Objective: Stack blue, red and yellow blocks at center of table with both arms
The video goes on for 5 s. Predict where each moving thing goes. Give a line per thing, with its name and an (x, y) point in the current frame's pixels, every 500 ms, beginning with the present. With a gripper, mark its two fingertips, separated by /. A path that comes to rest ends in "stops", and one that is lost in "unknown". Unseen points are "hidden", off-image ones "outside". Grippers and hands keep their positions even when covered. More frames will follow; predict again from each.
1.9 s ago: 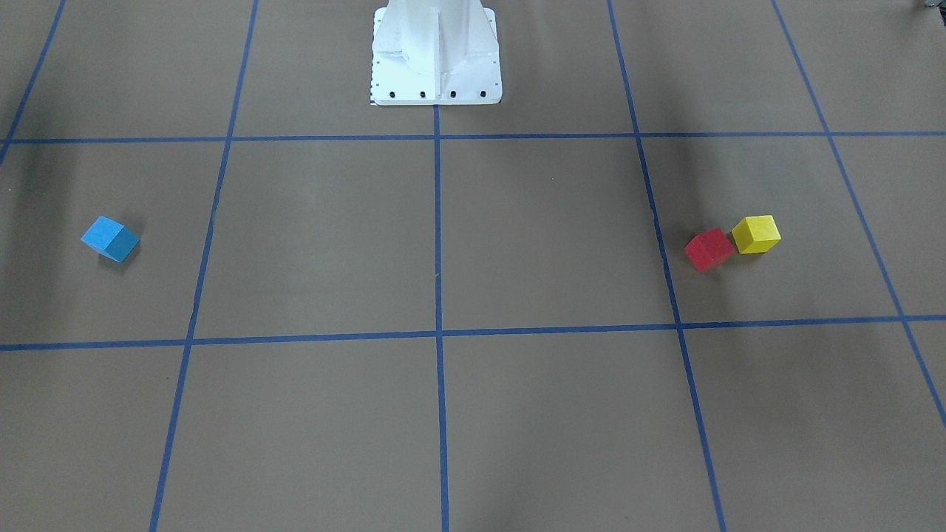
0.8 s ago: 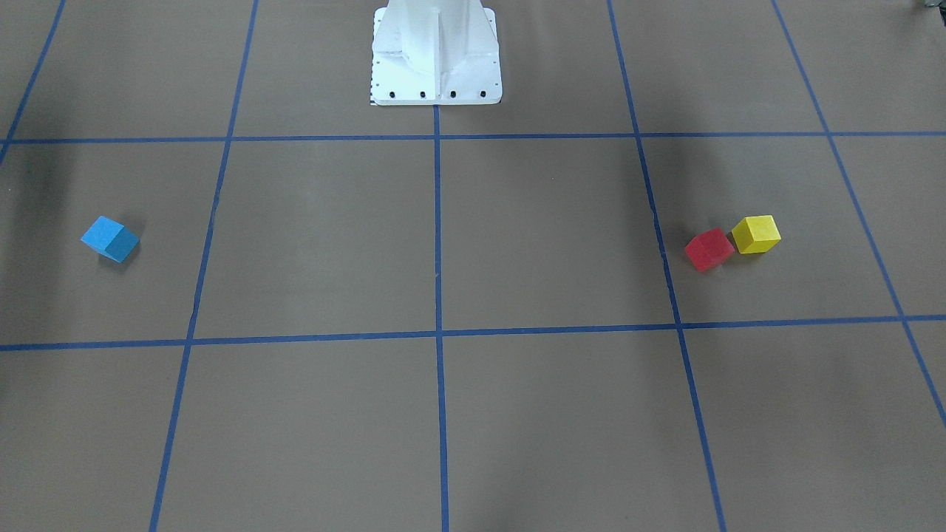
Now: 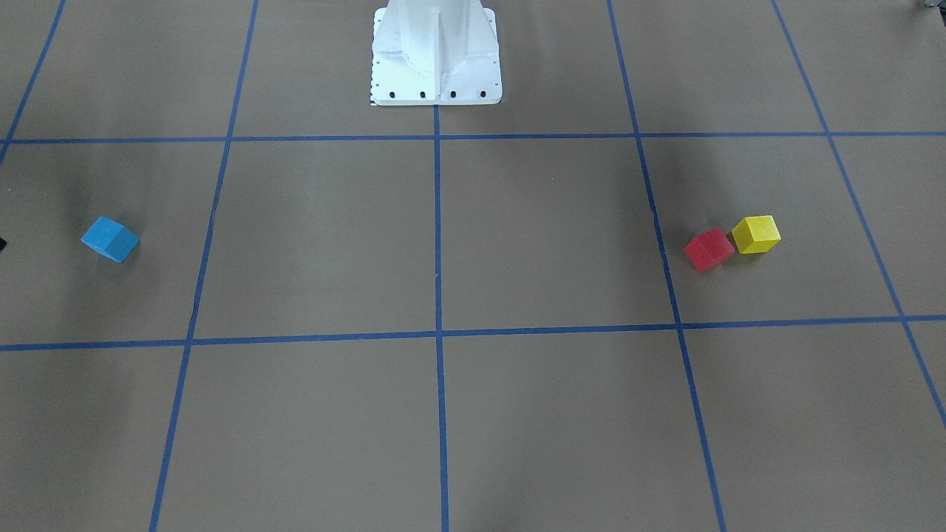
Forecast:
blue block: (109, 239) (109, 239) (109, 239) (109, 239) (150, 248) (192, 258) (259, 265) (355, 268) (430, 269) (438, 264) (439, 263)
robot's right gripper: outside (101, 262)/(49, 247) (115, 244)/(67, 228) (123, 245)/(77, 229) (125, 245)/(98, 236) (175, 247)/(144, 246) (283, 274)/(251, 277) (386, 278)/(355, 280) (450, 269)/(420, 270) (459, 263)/(418, 264) (454, 270)/(398, 271)

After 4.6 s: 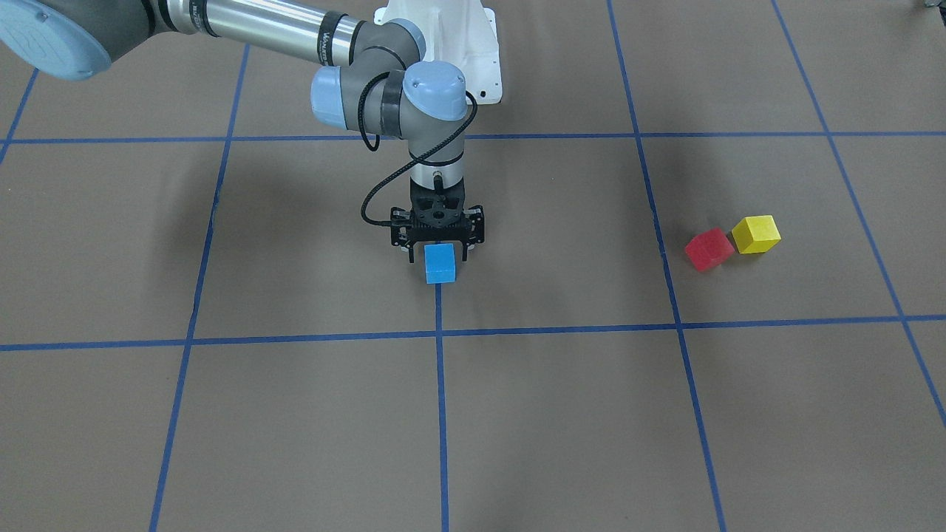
red block: (708, 250) (708, 250) (708, 250) (708, 250) (708, 250) (708, 250) (707, 249) (701, 248) (683, 246) (658, 244) (570, 234)
robot's left gripper: outside outside outside (895, 258)/(834, 226) (770, 251)/(726, 214) (735, 266)/(696, 230) (721, 267)/(686, 231) (715, 260)/(684, 229) (699, 252)/(679, 230) (674, 259)/(648, 240) (607, 262)/(575, 249)
robot's right gripper: (462, 262)/(414, 264) (445, 275)/(387, 277) (273, 328)/(197, 339) outside outside outside outside outside outside outside outside

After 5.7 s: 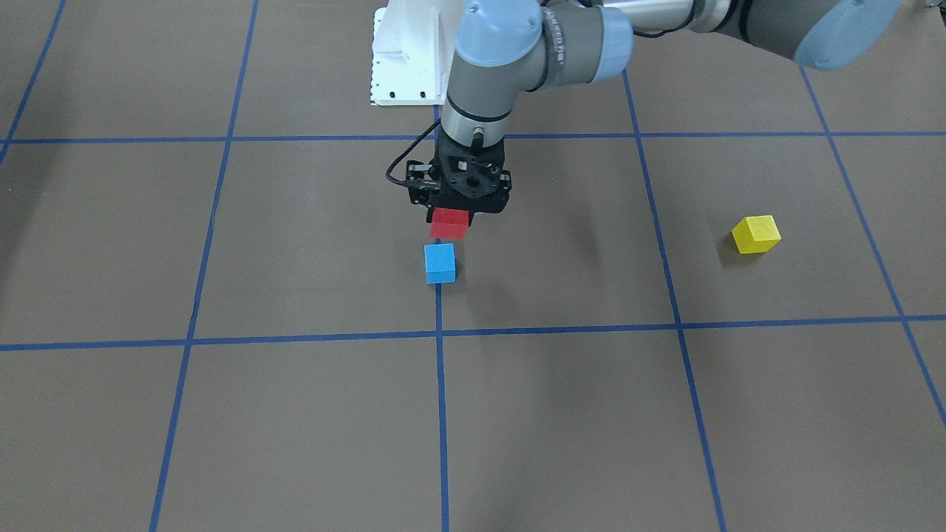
red block: (449, 220) (446, 229) (444, 239) (441, 248) stops
robot's left gripper: (466, 226)/(431, 223) (449, 242)/(415, 243) (456, 252)/(423, 254) (456, 254)/(424, 256) (457, 259)/(424, 261) (457, 258)/(425, 261) (456, 256)/(424, 258) (456, 256)/(423, 258) (465, 251)/(411, 253) (511, 244)/(453, 236) (668, 227)/(610, 210)

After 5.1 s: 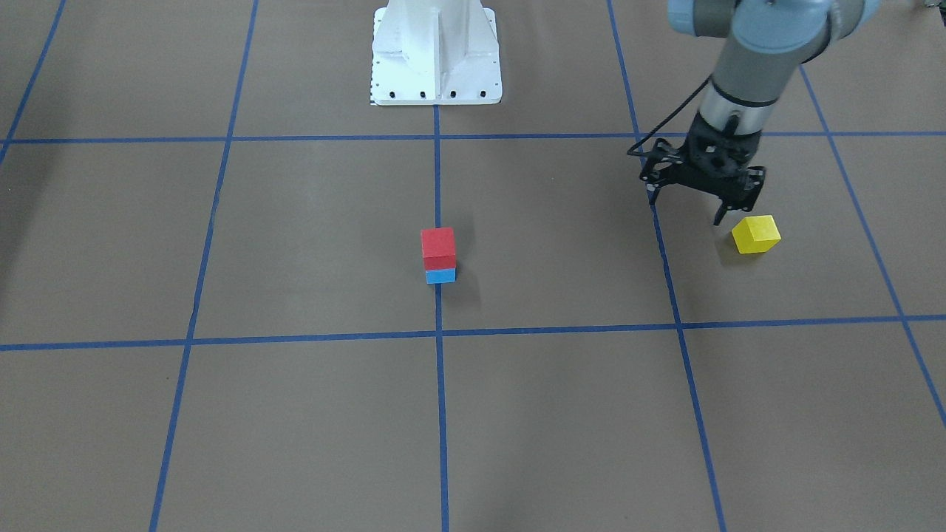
yellow block: (755, 233) (755, 233) (755, 233) (755, 233) (755, 233) (754, 233) (725, 235) (684, 236) (644, 237) (589, 236) (526, 234)
robot's left gripper: (711, 224)/(653, 205) (807, 217)/(753, 191) (809, 244)/(763, 214) (798, 244)/(759, 209) (776, 243)/(742, 208) (766, 251)/(735, 217) (751, 250)/(732, 229) (730, 244)/(705, 227) (673, 254)/(643, 244) (558, 235)/(526, 230) (468, 236)/(434, 236)

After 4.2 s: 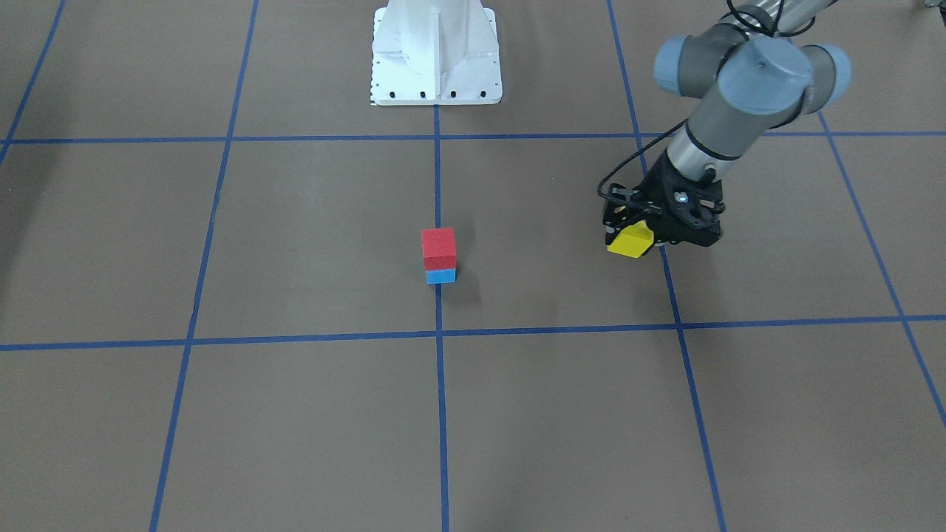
yellow block: (631, 238) (568, 235) (505, 233) (442, 231) stops
robot's left gripper: (637, 253)/(607, 244) (525, 228)/(492, 225) (455, 240)/(422, 240) (455, 246)/(422, 247) (458, 248)/(425, 249) (455, 247)/(423, 248) (455, 246)/(423, 247) (456, 246)/(420, 247) (457, 238)/(409, 236) (543, 221)/(480, 210) (792, 224)/(723, 201)

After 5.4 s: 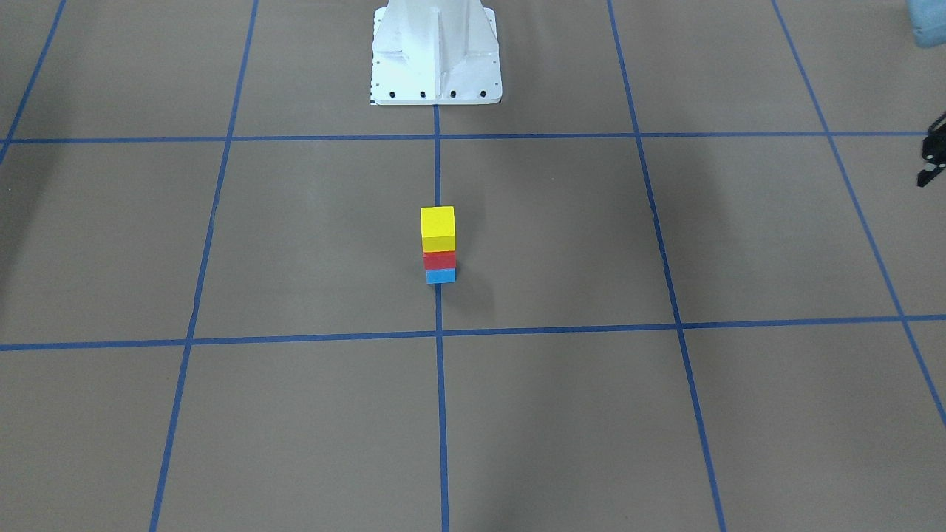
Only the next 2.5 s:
robot's left gripper: outside/(924, 182) outside outside stops

